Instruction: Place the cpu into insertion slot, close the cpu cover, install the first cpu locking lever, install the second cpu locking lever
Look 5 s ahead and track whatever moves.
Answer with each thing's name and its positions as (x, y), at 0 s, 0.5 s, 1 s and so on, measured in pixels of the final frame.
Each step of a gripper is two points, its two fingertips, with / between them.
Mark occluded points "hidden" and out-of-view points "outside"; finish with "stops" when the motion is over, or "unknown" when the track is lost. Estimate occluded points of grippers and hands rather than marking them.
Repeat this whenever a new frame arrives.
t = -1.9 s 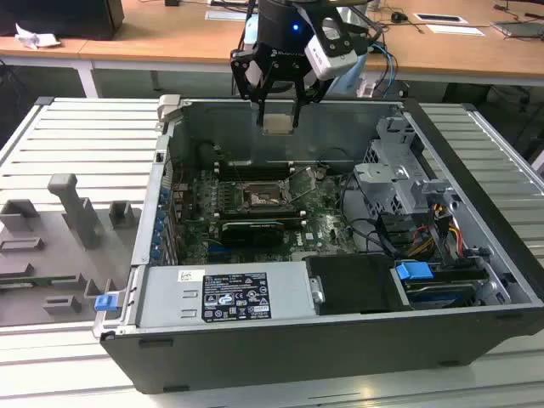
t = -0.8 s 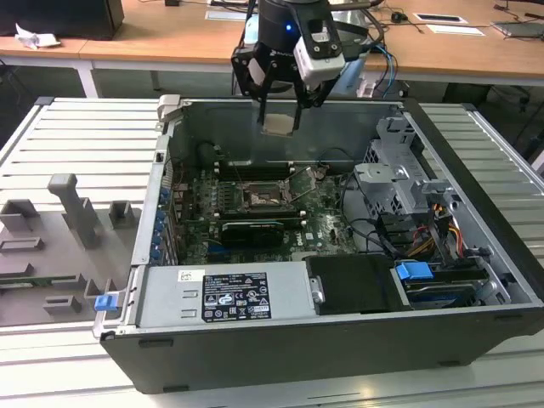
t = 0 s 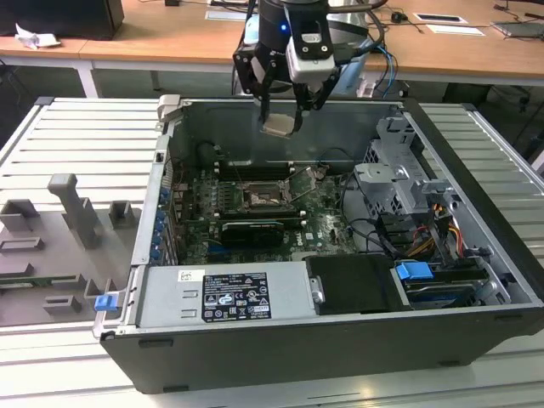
silver square CPU: (278, 125) (279, 126) (280, 127) (279, 129) (279, 132) (280, 135) (280, 136) (279, 139) (279, 142) (278, 146) (277, 149)
gripper: (295, 133)/(267, 126) (296, 134)/(269, 125) (296, 136)/(271, 125) (296, 139)/(271, 127) (295, 143)/(271, 132) (295, 146)/(272, 133) (295, 148)/(274, 134) (294, 151)/(275, 136) (293, 155)/(276, 139) (293, 157)/(277, 141) (291, 163)/(277, 146)

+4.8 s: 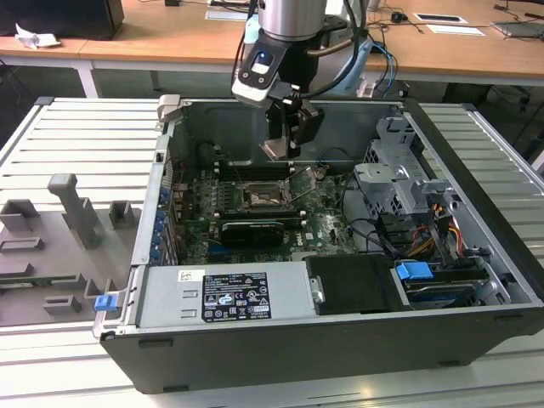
silver square CPU: (278, 148) (276, 152) (274, 156) (272, 160) (271, 163) (270, 165) (270, 167) (269, 170) (269, 172) stops
gripper: (292, 161)/(277, 144) (290, 165)/(277, 148) (288, 170)/(279, 152) (284, 174)/(276, 155) (280, 178)/(273, 160) (278, 181)/(274, 163) (278, 183)/(274, 164) (277, 184)/(273, 166) (277, 185)/(273, 167) (277, 187)/(273, 168) (276, 189)/(272, 171)

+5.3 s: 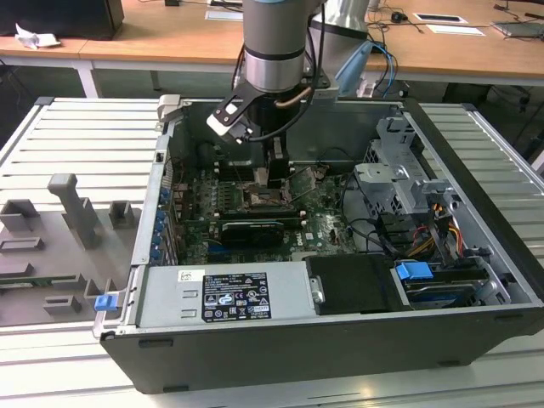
silver square CPU: (267, 177) (266, 182) (265, 188) (265, 190) stops
gripper: (274, 191)/(271, 173) (272, 196)/(269, 178) (270, 202)/(267, 184) (269, 204)/(266, 187) (269, 206)/(266, 188) (268, 207)/(266, 189) (268, 207)/(266, 190) (268, 208)/(266, 188) (269, 206)/(266, 186) (268, 198)/(267, 196) (268, 196)/(267, 196)

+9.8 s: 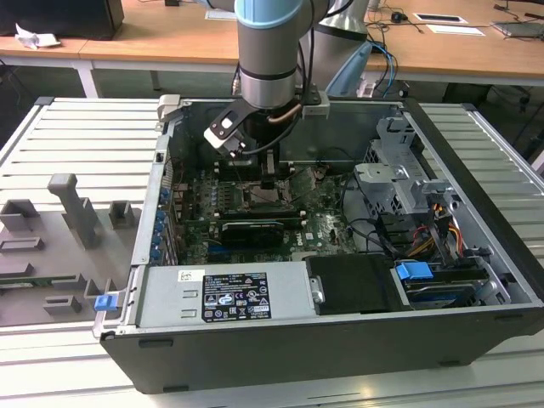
gripper: (268, 192)/(268, 191) (268, 191)/(268, 191) (268, 190)/(268, 190) (268, 187)/(268, 187) (269, 181)/(269, 180) (269, 175)/(269, 174) (273, 175)/(273, 174) (275, 175)/(275, 174) stops

